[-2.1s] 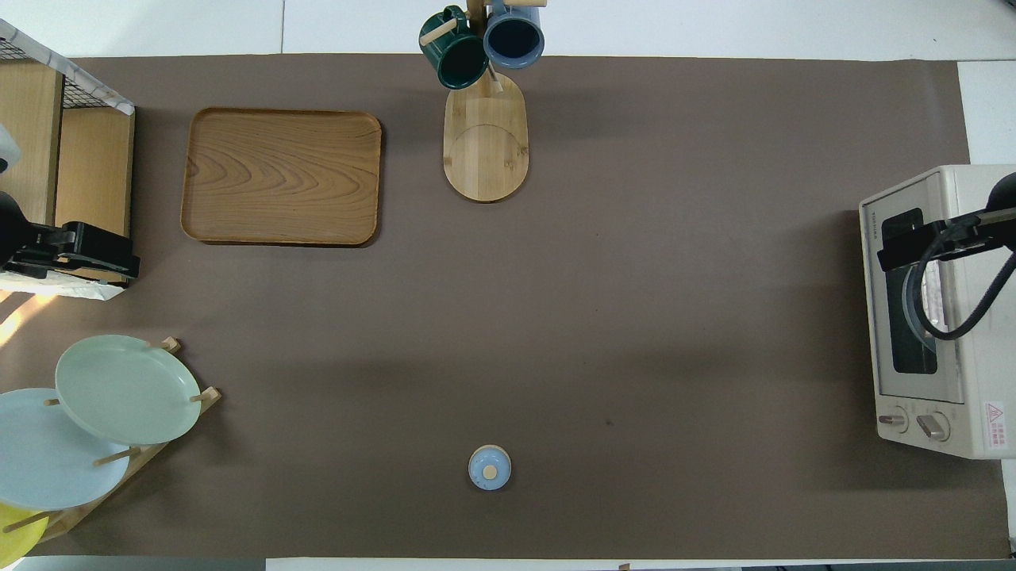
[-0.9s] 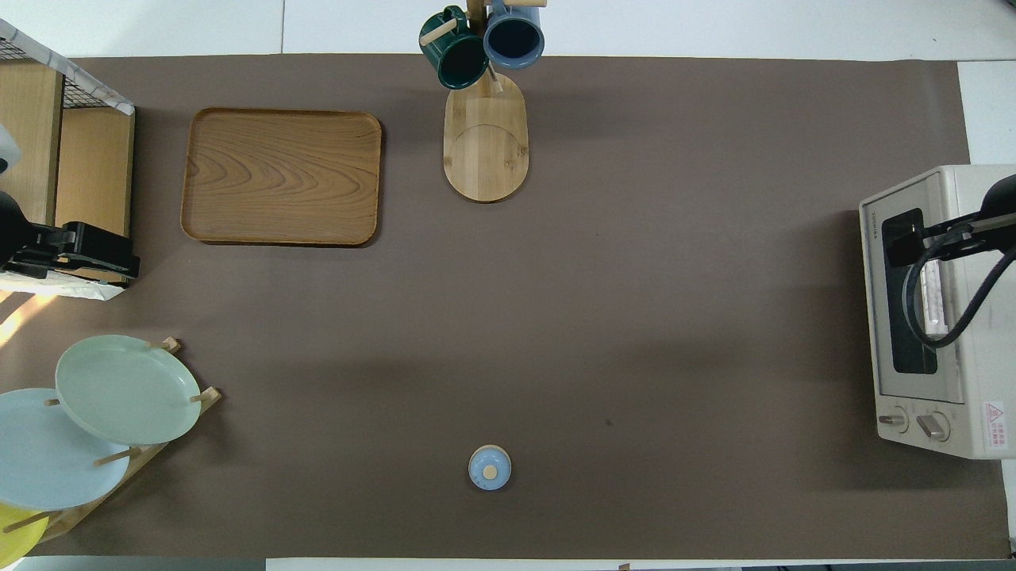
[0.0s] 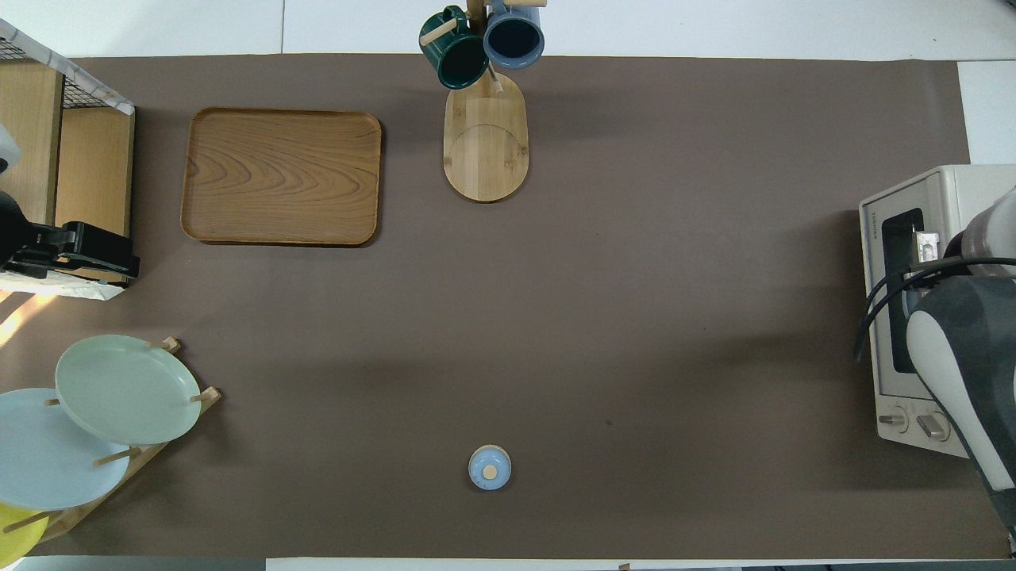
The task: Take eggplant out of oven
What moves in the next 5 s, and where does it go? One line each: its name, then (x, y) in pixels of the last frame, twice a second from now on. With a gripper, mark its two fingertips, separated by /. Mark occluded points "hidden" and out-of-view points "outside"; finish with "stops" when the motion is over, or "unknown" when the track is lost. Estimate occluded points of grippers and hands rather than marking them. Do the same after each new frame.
toaster oven door: (911, 289) (908, 289) (864, 290) (827, 295) stops
light blue plate: hidden hidden hidden (897, 298) (897, 298) hidden hidden (896, 298) (894, 297) (893, 299) (873, 293)
robot's right gripper: (935, 283)/(934, 283) (930, 287)/(929, 287) (840, 283)/(840, 283) (767, 284)/(767, 285) (749, 286)/(749, 286) (801, 296)/(790, 296) (843, 313)/(812, 314) (848, 313)/(820, 316) (845, 317)/(824, 321) (841, 320)/(824, 324) (837, 319)/(835, 319)

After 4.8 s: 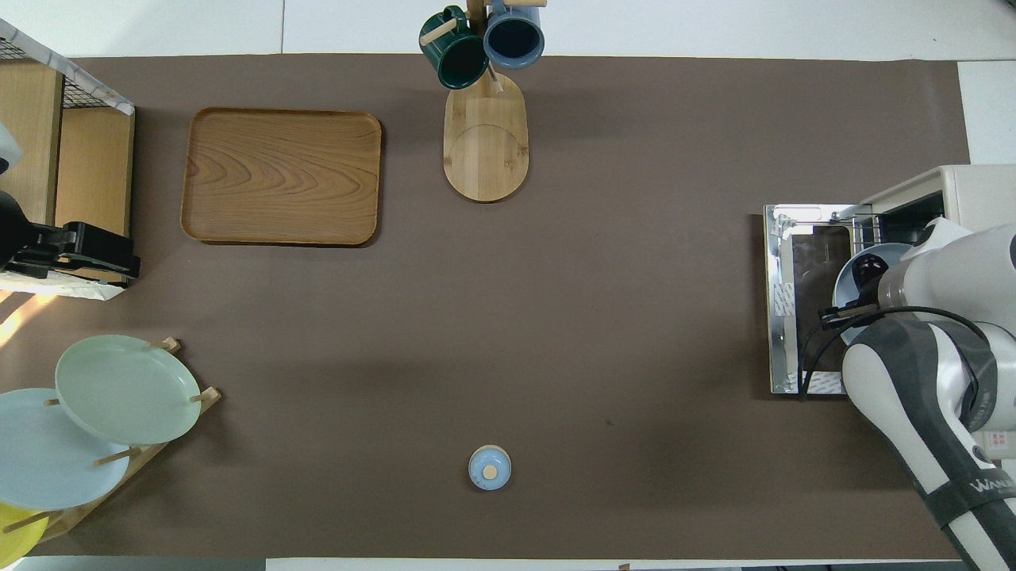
toaster oven door: (821, 298) (821, 298) (821, 298) (821, 298) (821, 298) (821, 298) (821, 298) (821, 298) (821, 298) (829, 296) (871, 290)
light blue plate: (892, 301) (832, 280) (661, 288) (523, 285) (500, 300) stops
purple eggplant: (873, 303) (826, 278) (681, 284) (548, 288) (526, 303) hidden (511, 300) stops
robot's left gripper: (128, 265)/(42, 267) (121, 268)/(62, 269) (95, 270)/(94, 270) (117, 267)/(61, 266) (125, 265)/(40, 263) (127, 261)/(42, 258) (289, 257)/(213, 257) (483, 276)/(421, 280) (539, 300)/(483, 299) (541, 300)/(488, 299) (526, 301)/(507, 301)
robot's right gripper: (836, 321)/(834, 321) (775, 298)/(774, 299) (595, 304)/(593, 304) (462, 293)/(461, 293) (446, 301)/(443, 301) (538, 260)/(530, 261) (702, 294)/(702, 294) (749, 308)/(749, 308) (762, 308)/(761, 308) (779, 298)/(779, 299) (869, 284)/(869, 284)

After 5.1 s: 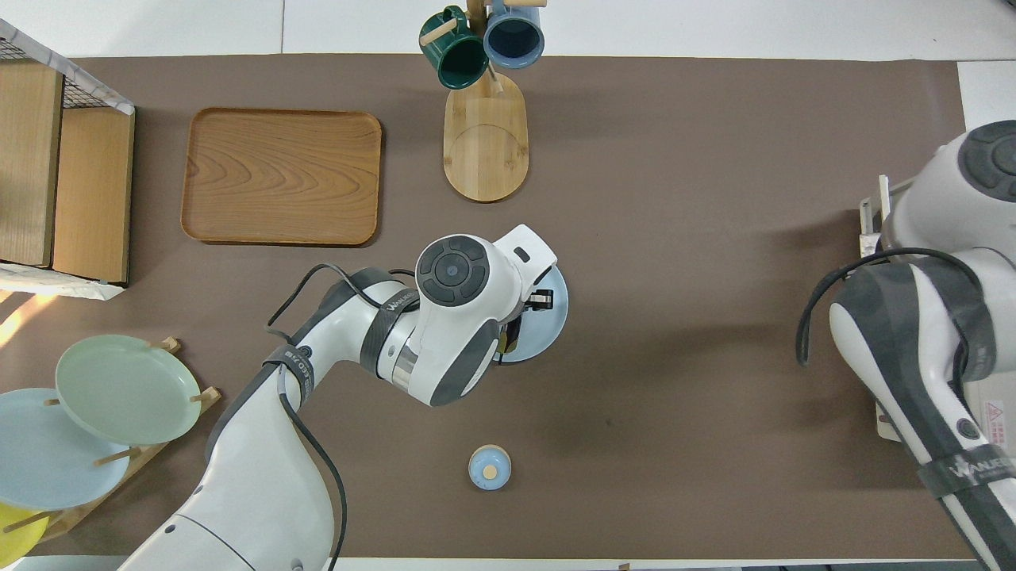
toaster oven door: (878, 289) (909, 289) stops
purple eggplant: (511, 300) (490, 275) (339, 193) (255, 168) (259, 159) (261, 162) stops
robot's left gripper: (524, 299)/(507, 299) (473, 247)/(454, 249) (356, 193)/(338, 196) (269, 168)/(252, 170) (273, 161)/(256, 162) (282, 161)/(245, 163) (281, 153)/(226, 155) (195, 163)/(125, 169) (106, 238)/(17, 251) (129, 261)/(43, 276) (139, 261)/(53, 275)
robot's right gripper: (891, 283)/(890, 283) (943, 295)/(927, 299) (965, 281)/(901, 293) (955, 263)/(873, 282) (962, 258)/(877, 275) (962, 259)/(875, 274) (976, 262)/(889, 273) stops

